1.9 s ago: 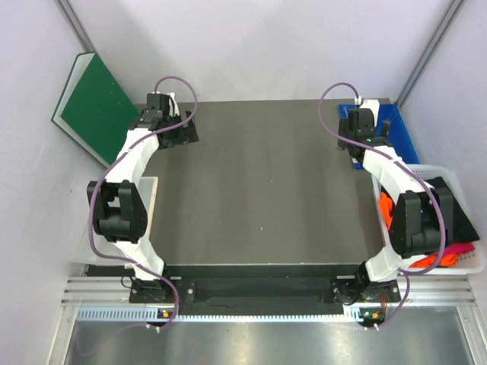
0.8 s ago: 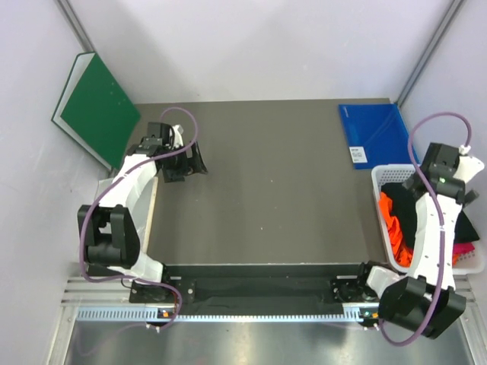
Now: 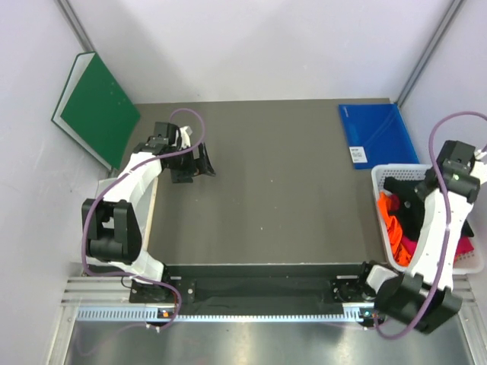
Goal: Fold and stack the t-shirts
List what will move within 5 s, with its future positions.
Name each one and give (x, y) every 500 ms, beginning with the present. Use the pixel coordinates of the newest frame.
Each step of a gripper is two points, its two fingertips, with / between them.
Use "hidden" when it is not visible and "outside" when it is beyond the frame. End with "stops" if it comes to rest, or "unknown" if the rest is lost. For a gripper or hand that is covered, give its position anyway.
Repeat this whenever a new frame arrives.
black t-shirt: (423, 208) (420, 205) (331, 180) (294, 163) (289, 170) (271, 191) (265, 195) (265, 195) (257, 193) (252, 194) (252, 195)
robot's left gripper: (194, 180)/(215, 174) (195, 181)/(216, 174) (194, 177)/(215, 171) (190, 176)/(212, 169) (193, 175)/(215, 168) (204, 179)/(228, 173) (228, 169)/(252, 166) (215, 165)/(241, 163) (168, 171)/(193, 162) (173, 179)/(198, 170) (207, 169)/(232, 167)
robot's right gripper: (429, 202)/(429, 203) (437, 189)/(437, 190) (331, 148)/(332, 148) (268, 158)/(268, 158) (315, 124)/(315, 124) (243, 195)/(263, 177) (279, 166)/(303, 160) (270, 181)/(271, 181) (246, 156)/(246, 156) (217, 207)/(232, 200) (274, 187)/(292, 186)

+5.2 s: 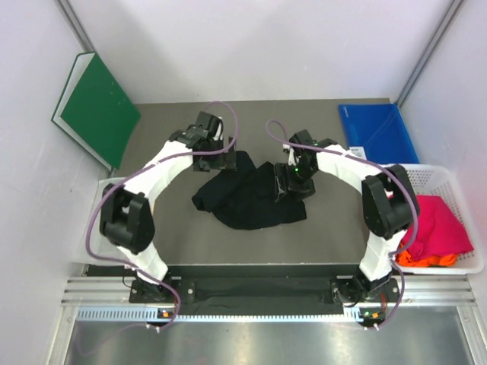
black t-shirt: (252, 195) (250, 194) (244, 159) (252, 184) (256, 192) stops
robot's left gripper: (210, 170)/(235, 168) (215, 172)/(215, 172) (177, 152)/(177, 151) (169, 192)/(191, 179) (231, 171)/(255, 169) (234, 176)/(237, 175) (206, 178)/(221, 176) (220, 179)/(223, 178) (211, 169)/(211, 169) (208, 169)/(208, 169) (161, 167)/(161, 167)
robot's right gripper: (277, 200)/(296, 200) (290, 203)/(290, 203) (311, 152)/(311, 152) (310, 203)/(331, 203) (303, 174)/(325, 178) (293, 171)/(293, 171) (300, 165)/(300, 165) (298, 169)/(298, 169) (289, 169)/(303, 171) (294, 173)/(295, 173) (315, 159)/(315, 159)

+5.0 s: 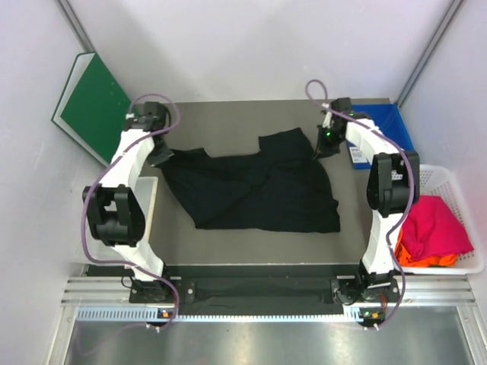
black t-shirt: (259, 189) (260, 191) (262, 194) (262, 194) (262, 194) (262, 194) (260, 193) (239, 174) (243, 177) stops
robot's left gripper: (161, 167)/(161, 167) (154, 188)/(154, 188) (145, 209)/(166, 196) (147, 197)/(168, 184) (146, 184)/(168, 170) (154, 170)/(172, 160) (166, 161)/(166, 161) (151, 100)/(151, 100) (168, 132)/(168, 132) (174, 135)/(174, 135) (179, 139)/(179, 139)
robot's right gripper: (315, 159)/(315, 159) (320, 151)/(320, 151) (312, 163)/(334, 168) (288, 142)/(308, 144) (290, 145)/(291, 145) (291, 145)/(291, 145) (297, 149)/(297, 149) (324, 94)/(324, 94) (296, 130)/(313, 133) (287, 122)/(302, 126) (281, 128)/(294, 134)

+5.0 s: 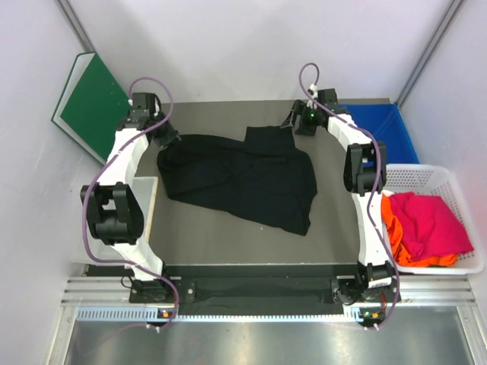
black t-shirt: (243, 177) (243, 177) (243, 177) (243, 176) (263, 147) (262, 134) (259, 138) (267, 151) (273, 179) (260, 173) (272, 132)
robot's left gripper: (179, 139)/(179, 139) (180, 140)/(180, 140) (180, 142)/(180, 142) (177, 133)/(177, 133) (167, 106)/(167, 106) (145, 81)/(145, 81) (114, 66)/(114, 66) (110, 90)/(110, 90) (80, 123)/(80, 123) (128, 95)/(128, 95) (93, 62)/(93, 62)
robot's right gripper: (281, 128)/(294, 134) (274, 127)/(286, 132) (267, 139)/(268, 139) (283, 134)/(283, 134) (306, 85)/(306, 85) (334, 73)/(334, 73) (357, 72)/(357, 72) (394, 100)/(394, 100) (414, 136)/(414, 136) (341, 90)/(341, 90) (390, 34)/(390, 34)

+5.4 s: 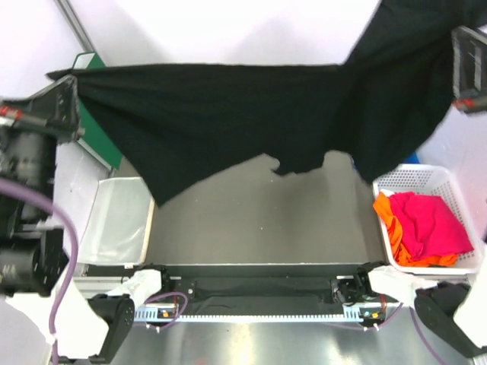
black t-shirt: (282, 99) (268, 184) (257, 210) (258, 207) (260, 193) (261, 193) (261, 195) (261, 207) stops
robot's left gripper: (68, 73)/(68, 73) (66, 103)/(66, 103) (146, 124)/(146, 124) (174, 139)/(174, 139) (178, 116)/(178, 116) (176, 127)/(176, 127) (169, 137)/(169, 137) (157, 163)/(179, 152) stops
robot's right gripper: (467, 24)/(467, 24) outside (329, 105)/(329, 105) (306, 108)/(306, 108) (320, 108)/(320, 108) (318, 113)/(318, 113) (323, 117)/(323, 117) (322, 163)/(322, 163) (311, 191)/(330, 194) (307, 171)/(330, 174) (316, 178)/(316, 178)

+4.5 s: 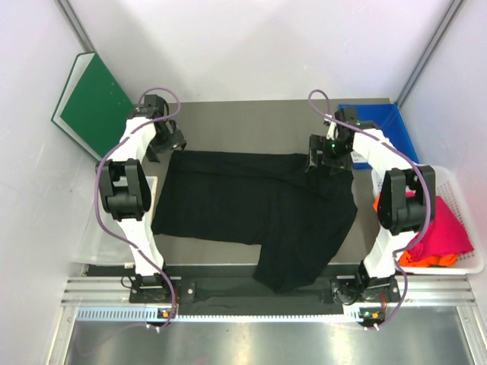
robot's left gripper: (160, 161)/(181, 150) (159, 160)/(181, 149) (160, 166)/(182, 154) (162, 170)/(184, 159) (161, 168)/(183, 157) (167, 158)/(186, 149) (178, 156)/(178, 156) (165, 157)/(169, 156) (155, 168)/(179, 161) (172, 161)/(193, 154) (178, 158)/(192, 153)
robot's right gripper: (307, 171)/(330, 174) (317, 178)/(317, 178) (309, 179)/(309, 179) (292, 212)/(314, 209) (291, 190)/(308, 188) (310, 173)/(312, 173) (317, 172)/(318, 172) (316, 174)/(318, 174) (327, 169)/(331, 169) (349, 162)/(364, 166) (337, 167)/(351, 172)

